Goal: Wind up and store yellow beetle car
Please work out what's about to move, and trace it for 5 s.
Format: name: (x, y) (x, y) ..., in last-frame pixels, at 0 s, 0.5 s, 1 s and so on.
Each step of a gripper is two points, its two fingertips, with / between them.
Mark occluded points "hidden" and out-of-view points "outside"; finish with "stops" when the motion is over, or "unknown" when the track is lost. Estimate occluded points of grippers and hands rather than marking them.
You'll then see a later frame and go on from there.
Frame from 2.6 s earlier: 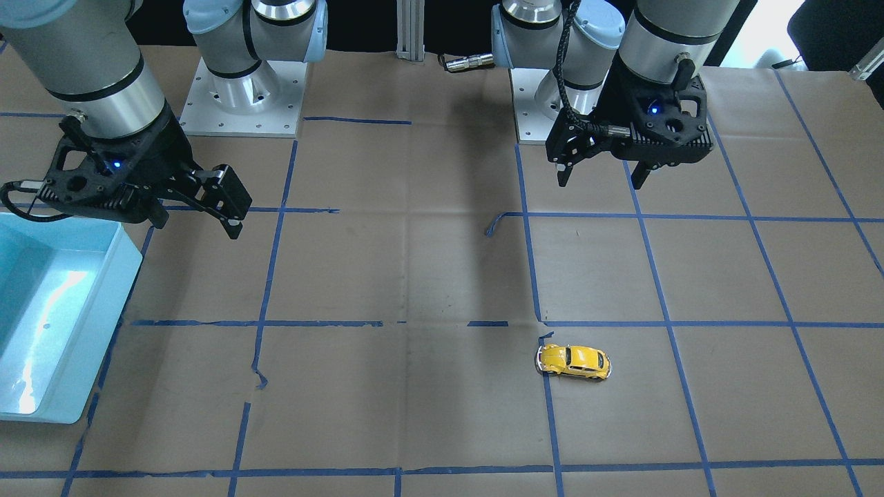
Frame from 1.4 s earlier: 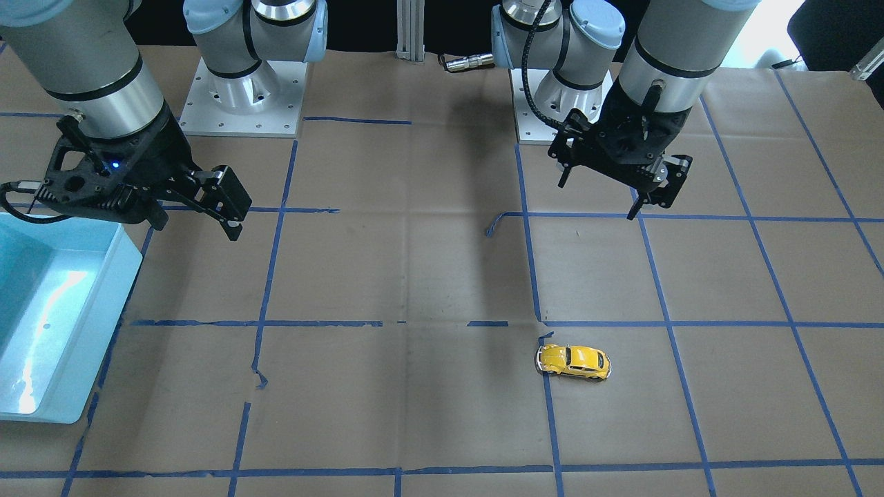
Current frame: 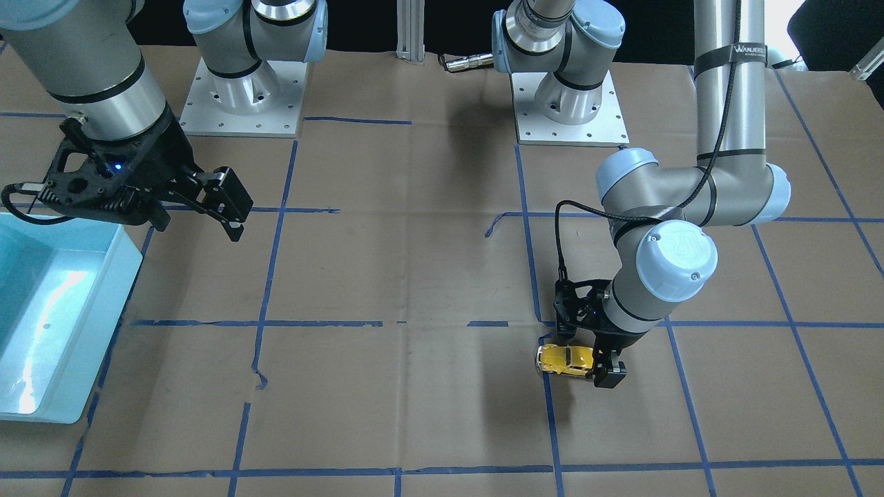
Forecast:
yellow beetle toy car: (573, 362) (573, 363) (570, 363) (558, 357) (546, 352) (543, 353) (545, 356) (550, 358) (555, 360) (560, 362) (565, 362)
robot's left gripper: (590, 374)/(586, 325) (586, 388)/(582, 342) (583, 380)/(580, 352) (582, 373)/(579, 348) (556, 363)/(554, 338) (552, 366)/(550, 341) (552, 367)/(550, 343) (551, 370)/(549, 346) (563, 372)/(560, 348) (570, 373)/(567, 349) (575, 372)/(571, 348)
robot's right gripper: (236, 235)/(169, 226) (236, 235)/(169, 225) (239, 238)/(173, 229) (240, 239)/(174, 230) (238, 238)/(172, 228) (237, 223)/(171, 212) stops

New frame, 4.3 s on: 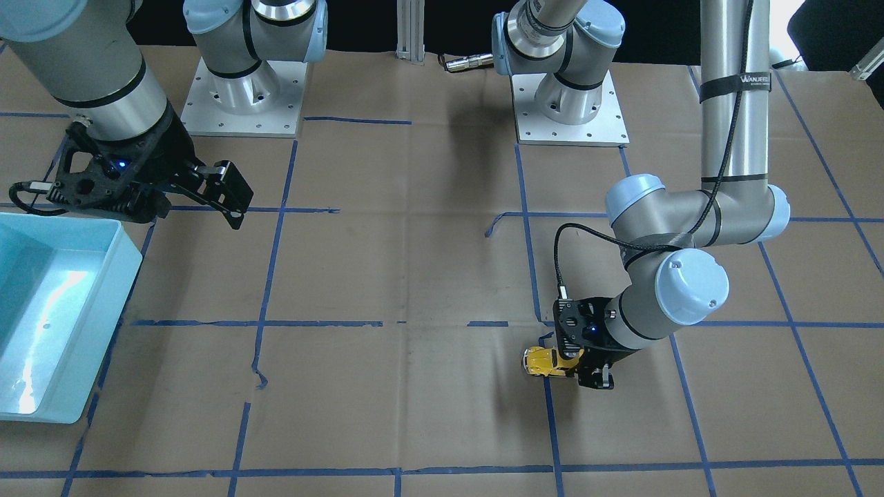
yellow beetle toy car: (558, 362) (563, 362) (568, 362) (574, 362) (584, 362) (592, 363) (598, 363) (603, 364) (608, 364) (613, 364) (620, 364)
robot's left gripper: (568, 373)/(565, 348) (573, 373)/(570, 348) (575, 372)/(572, 348) (585, 372)/(581, 347) (593, 371)/(588, 347) (598, 373)/(593, 349) (610, 373)/(605, 349) (612, 374)/(606, 350) (620, 374)/(615, 350) (625, 374)/(620, 350) (628, 374)/(622, 350)

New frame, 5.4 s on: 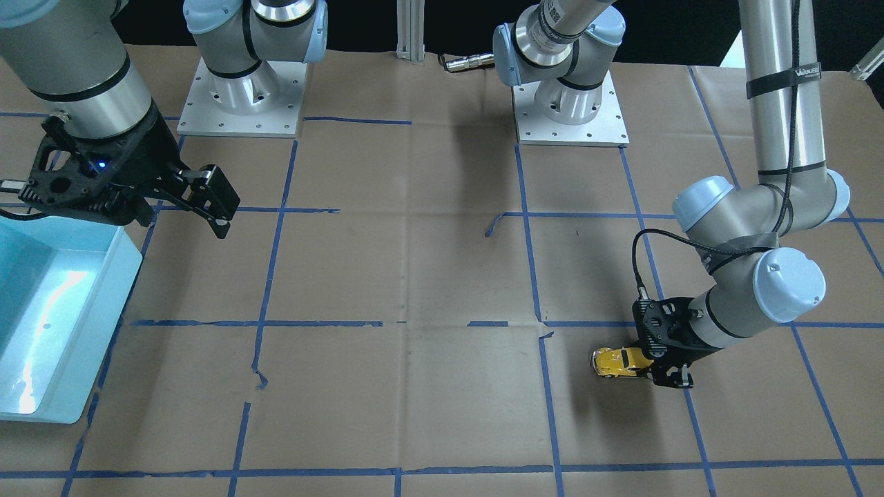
yellow beetle toy car: (627, 363) (633, 363) (638, 363) (642, 363) (647, 363) (650, 363) (652, 362) (655, 362) (657, 361) (660, 361) (642, 360)
robot's left gripper: (639, 373)/(633, 349) (648, 373)/(642, 348) (650, 373)/(644, 348) (654, 373)/(649, 349) (656, 373)/(650, 349) (663, 372)/(657, 348) (665, 372)/(659, 348) (666, 372)/(660, 348) stops

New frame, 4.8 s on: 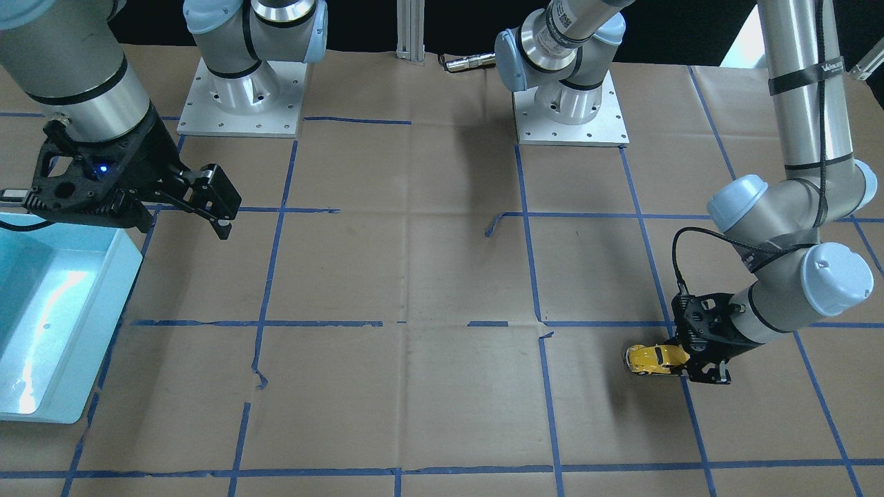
yellow beetle toy car: (662, 360) (602, 358) (543, 355) (462, 353) (259, 349) (148, 347) stops
robot's left gripper: (673, 370)/(667, 346) (673, 371)/(666, 340) (666, 362)/(651, 313) (628, 298)/(593, 249) (621, 231)/(562, 200) (640, 204)/(571, 192) stops
robot's right gripper: (224, 233)/(154, 227) (223, 232)/(152, 226) (222, 231)/(151, 224) (227, 223)/(155, 220) (230, 216)/(154, 233) (220, 215)/(151, 252) (189, 233)/(142, 286) (147, 290)/(111, 344) (147, 315)/(117, 367) (153, 321)/(128, 372) (155, 312)/(133, 361)

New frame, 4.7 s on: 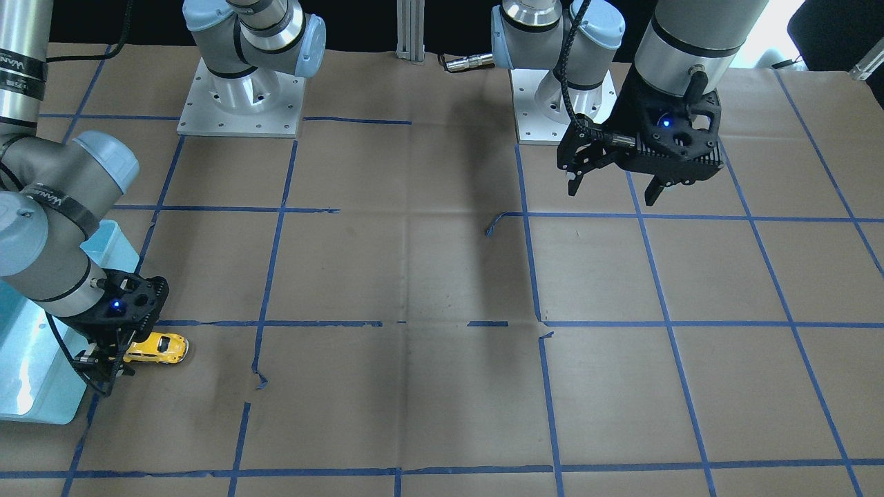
robot's right gripper: (154, 318)/(130, 369) (154, 308)/(133, 357) (152, 308)/(130, 355) (154, 318)/(135, 354) (147, 328)/(133, 351) (142, 334)/(125, 358) (99, 326)/(73, 352) (13, 295)/outside outside outside outside

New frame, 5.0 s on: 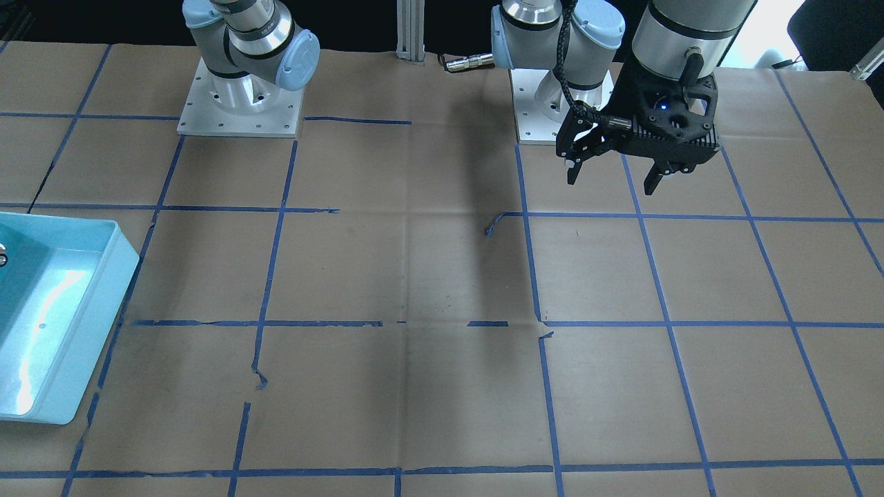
yellow beetle toy car: hidden hidden hidden (42, 305) (64, 302) stops
robot's right gripper: outside (1, 297)/outside (31, 299)/(2, 298) (51, 296)/(24, 295) (57, 287)/(24, 285) (46, 279)/outside (2, 265)/outside (54, 236)/outside (173, 217)/(107, 201) (213, 224)/(146, 212) (260, 225)/(194, 218)

